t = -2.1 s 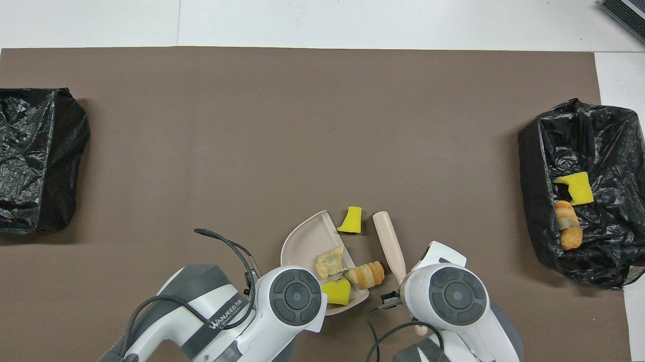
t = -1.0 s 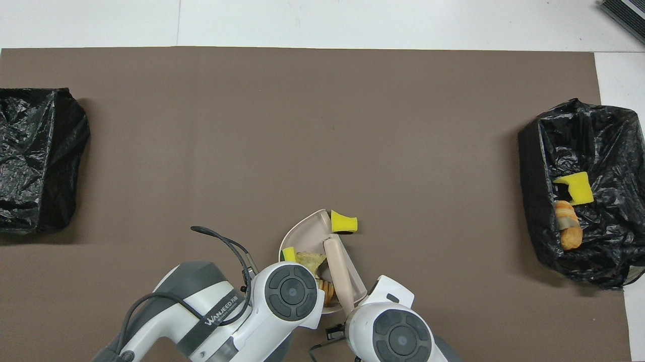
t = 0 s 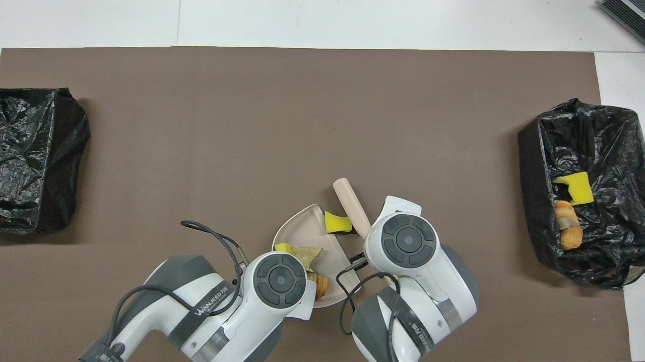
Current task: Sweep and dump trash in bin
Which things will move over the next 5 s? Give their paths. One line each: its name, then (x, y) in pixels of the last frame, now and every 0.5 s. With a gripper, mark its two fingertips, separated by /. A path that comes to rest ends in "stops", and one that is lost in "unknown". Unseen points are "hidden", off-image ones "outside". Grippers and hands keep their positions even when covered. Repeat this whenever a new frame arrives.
beige dustpan: (305, 260) (305, 260) (305, 261) (305, 264) (305, 262) (305, 255) (306, 239) (312, 214) (251, 183) (125, 143) (29, 128)
beige hand brush: (370, 233) (364, 247) (365, 258) (382, 260) (387, 268) (372, 286) (365, 301) (371, 296) (413, 263) (381, 272) (338, 289)
yellow sponge piece: (338, 222) (329, 237) (328, 249) (335, 252) (344, 258) (335, 266) (335, 246) (335, 217) (272, 191) (150, 155) (47, 145)
yellow sponge piece: (283, 253) (283, 253) (283, 252) (285, 248) (288, 243) (288, 239) (285, 225) (290, 202) (225, 169) (94, 128) hidden
crumpled pale yellow scrap: (304, 256) (304, 257) (302, 259) (301, 259) (304, 258) (304, 253) (303, 237) (307, 213) (243, 183) (118, 143) (20, 133)
orange striped bread roll: (313, 284) (313, 284) (312, 284) (310, 284) (310, 282) (310, 278) (309, 262) (314, 238) (253, 209) (135, 174) (29, 166)
robot's left gripper: (255, 300)/(249, 288) (255, 300)/(249, 288) (255, 300)/(249, 288) (252, 298)/(247, 285) (249, 292)/(245, 279) (254, 286)/(249, 273) (255, 270)/(250, 258) (262, 249)/(256, 238) (196, 214)/(191, 201) (63, 175)/(57, 161) outside
robot's right gripper: (382, 249)/(372, 253) (391, 253)/(385, 261) (378, 274)/(372, 283) (399, 268)/(392, 276) (410, 273)/(403, 281) (382, 301)/(374, 308) (386, 316)/(376, 324) (390, 313)/(380, 319) (438, 281)/(427, 284) (404, 289)/(392, 291) (344, 312)/(332, 313)

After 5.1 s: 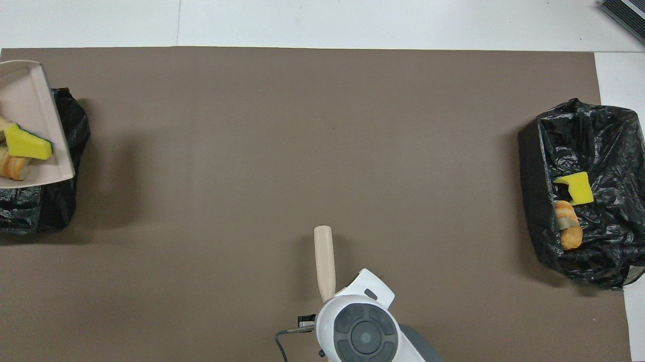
beige dustpan: (12, 127) hidden hidden hidden hidden (3, 149) (61, 151) (172, 147) (272, 149) (299, 149) (320, 149)
beige hand brush: (330, 293) (323, 303) (324, 312) stops
yellow sponge piece: (27, 144) (4, 157) (3, 168) (1, 180) (2, 188) (2, 188) hidden hidden (2, 188) stops
robot's left gripper: outside outside outside outside outside outside outside (133, 192)/(123, 181) (258, 203)/(245, 200) (307, 197)/(294, 197) (331, 193)/(312, 193)
robot's right gripper: (337, 316)/(326, 317) (329, 330)/(318, 331) (339, 324)/(308, 325) (385, 275)/(342, 269) (441, 229)/(398, 225) (523, 204)/(477, 203) (605, 195)/(551, 195) (620, 201)/(565, 199) (632, 208)/(577, 205) (637, 189)/(581, 188) (644, 183)/(589, 180)

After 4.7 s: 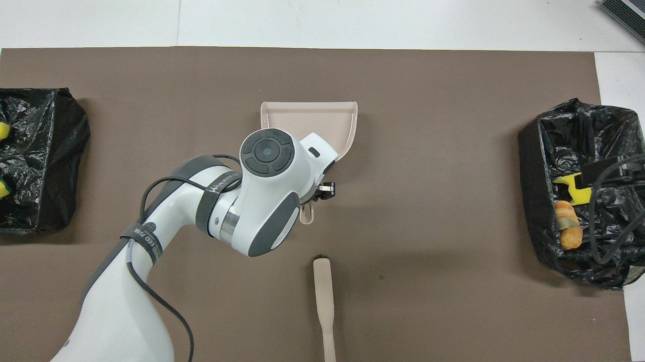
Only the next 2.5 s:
beige dustpan: (308, 149) (325, 150) stops
robot's left gripper: (315, 195)/(302, 195) (331, 190)/(303, 190) (257, 178)/(217, 178) (153, 186)/(108, 182) (62, 181)/(5, 173) (43, 182)/outside
robot's right gripper: (636, 183)/(580, 182) outside/(592, 179) (639, 179)/(583, 178) (638, 180)/(581, 174) (639, 186)/(583, 179) (618, 194)/(561, 189)

